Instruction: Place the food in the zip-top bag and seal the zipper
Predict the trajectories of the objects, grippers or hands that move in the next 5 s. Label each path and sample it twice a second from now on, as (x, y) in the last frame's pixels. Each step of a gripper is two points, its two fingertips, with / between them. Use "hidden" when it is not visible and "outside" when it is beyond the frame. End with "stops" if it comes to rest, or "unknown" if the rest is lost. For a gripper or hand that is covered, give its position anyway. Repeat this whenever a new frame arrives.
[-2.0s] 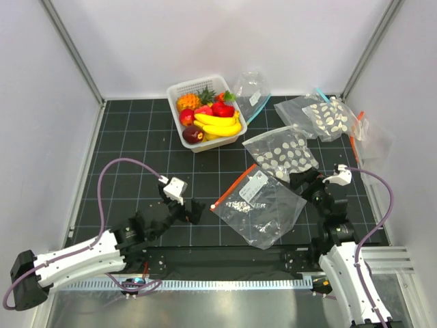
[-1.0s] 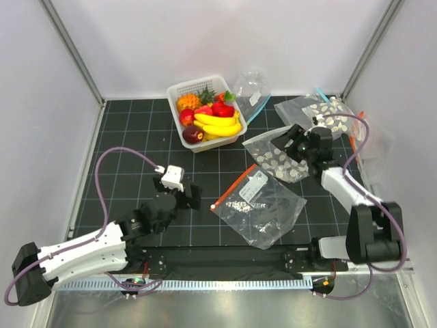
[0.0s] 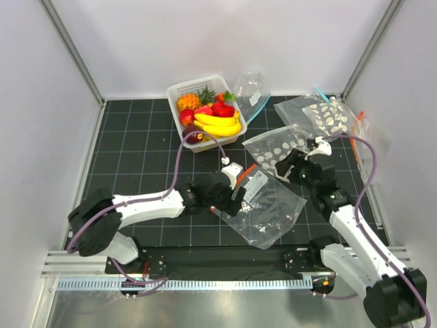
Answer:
robot's left gripper: (224, 196)/(240, 206) (230, 201)/(235, 204) (224, 203)/(234, 208) (226, 191)/(240, 196) (230, 186)/(242, 190) (236, 190)/(239, 190) (235, 189)/(235, 189) (236, 188)/(236, 188) (234, 198)/(234, 198) (236, 194)/(236, 194) (236, 194)/(236, 194)
robot's right gripper: (277, 164)/(292, 169) (282, 175)/(298, 180) (270, 187)/(285, 190) (271, 190)/(283, 194) (275, 200)/(280, 202) (276, 200)/(280, 202) (271, 199)/(278, 202) (248, 186)/(263, 188) (244, 182)/(256, 185) (239, 183)/(250, 186) (239, 184)/(247, 186)

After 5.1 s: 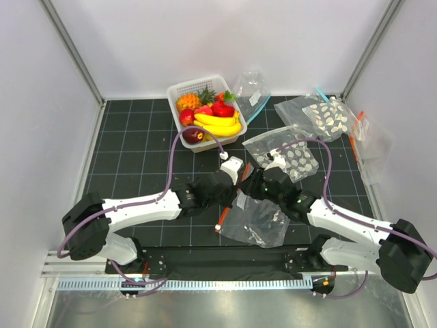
clear zip-top bag with orange zipper: (256, 209) (255, 209) (257, 210) (258, 210) (257, 209) (255, 207) (255, 203) (254, 201) (252, 198) (239, 180) (233, 174)
robot's left gripper: (236, 194)/(236, 194) (231, 192)/(238, 196) (227, 192)/(240, 199) (229, 200)/(240, 206) (230, 209)/(231, 210) (231, 208)/(231, 208) (232, 206)/(232, 206) (232, 206)/(232, 206) (231, 204)/(231, 204) (226, 180)/(226, 180) (208, 175)/(208, 175)
robot's right gripper: (240, 185)/(246, 186) (243, 186)/(243, 186) (246, 189)/(246, 189) (246, 189)/(246, 189) (246, 189)/(246, 189) (243, 189)/(249, 190) (236, 194)/(248, 193) (236, 195)/(245, 194) (246, 190)/(249, 190) (243, 169)/(243, 169) (251, 180)/(252, 180)

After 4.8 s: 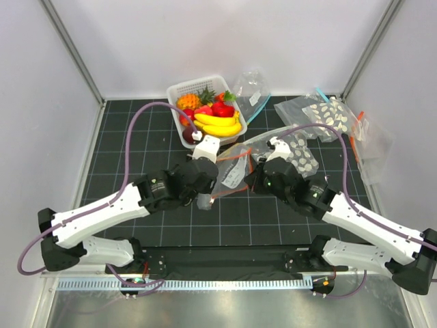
clear zip-top bag with orange zipper: (229, 174) (241, 175) (245, 177) (242, 184) (246, 186) (243, 182) (239, 175) (244, 169) (255, 168) (259, 176) (261, 181)
robot's left gripper: (208, 174)/(208, 174) (210, 174)/(210, 174) (215, 177)/(218, 178) (216, 175)/(231, 180) (218, 175)/(236, 182) (226, 177)/(226, 177) (230, 173)/(230, 174) (221, 169)/(221, 169) (223, 169)/(223, 169) (231, 174)/(231, 174) (228, 173)/(236, 175)
robot's right gripper: (247, 178)/(247, 178) (263, 170)/(264, 170) (270, 173)/(270, 172) (255, 178)/(256, 178) (257, 176)/(258, 176) (252, 178)/(258, 177) (241, 178)/(251, 177) (258, 169)/(259, 169) (274, 168)/(275, 168) (275, 168)/(280, 167) (278, 168)/(278, 168)

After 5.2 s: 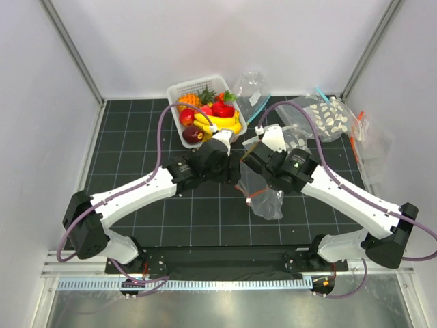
clear zip-top bag with orange zipper: (262, 183) (261, 184) (263, 184) (267, 185) (277, 186) (284, 186) stops
robot's left gripper: (222, 171)/(240, 175) (222, 170)/(229, 171) (220, 170)/(230, 172) (228, 172)/(243, 175) (217, 166)/(237, 171) (178, 134)/(204, 135) (178, 133)/(202, 135) (181, 134)/(204, 136) (180, 131)/(203, 134) (179, 123)/(201, 124) (182, 130)/(202, 131)

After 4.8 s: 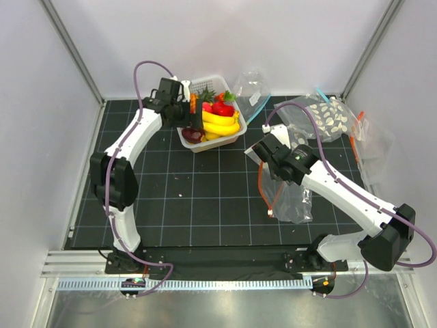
clear zip-top bag with orange zipper: (285, 189) (285, 189) (285, 189) (284, 189) (279, 186) (275, 184) (272, 184) (282, 190) (291, 193) stops
dark red apple: (193, 135) (193, 135) (194, 135) (193, 134) (197, 133) (217, 150) (235, 184) (250, 191) (253, 189) (256, 188) (260, 188)
robot's left gripper: (182, 126)/(203, 127) (183, 131)/(203, 132) (184, 134)/(202, 134) (182, 134)/(200, 133) (185, 131)/(202, 130) (208, 145)/(223, 147) (229, 163)/(239, 168) (211, 190)/(231, 199) (231, 187)/(254, 196) (237, 181)/(258, 192) (242, 187)/(262, 199)
robot's right gripper: (282, 171)/(283, 171) (282, 172)/(283, 171) (282, 172)/(283, 172) (281, 172)/(282, 172) (274, 169)/(275, 169) (264, 166)/(265, 166) (259, 169)/(260, 168) (273, 177)/(274, 177) (286, 178)/(287, 178) (289, 180)/(290, 179) (289, 180)/(290, 179)

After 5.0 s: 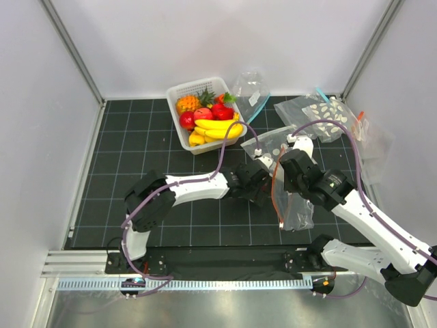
clear zip-top bag with orange zipper: (294, 193) (294, 193) (294, 193) (294, 193) (294, 194) (294, 195) (293, 195) (292, 198) (289, 200) (285, 197) (281, 195)
dark red apple: (260, 188) (259, 187) (258, 187) (258, 188) (254, 182) (254, 174) (269, 177) (272, 179) (271, 181) (270, 196) (274, 201)
robot's left gripper: (242, 187)/(262, 199) (242, 186)/(261, 199) (245, 181)/(263, 196) (249, 186)/(268, 198) (241, 183)/(259, 194) (239, 178)/(256, 188) (265, 185)/(278, 193) (265, 187)/(280, 194) (261, 183)/(279, 190) (257, 185)/(279, 195) (247, 175)/(269, 185)
robot's right gripper: (289, 180)/(290, 179) (289, 179)/(290, 179) (290, 179)/(291, 179) (290, 179)/(291, 179) (290, 179)/(291, 179) (286, 181)/(287, 181) (283, 182)/(284, 182) stops

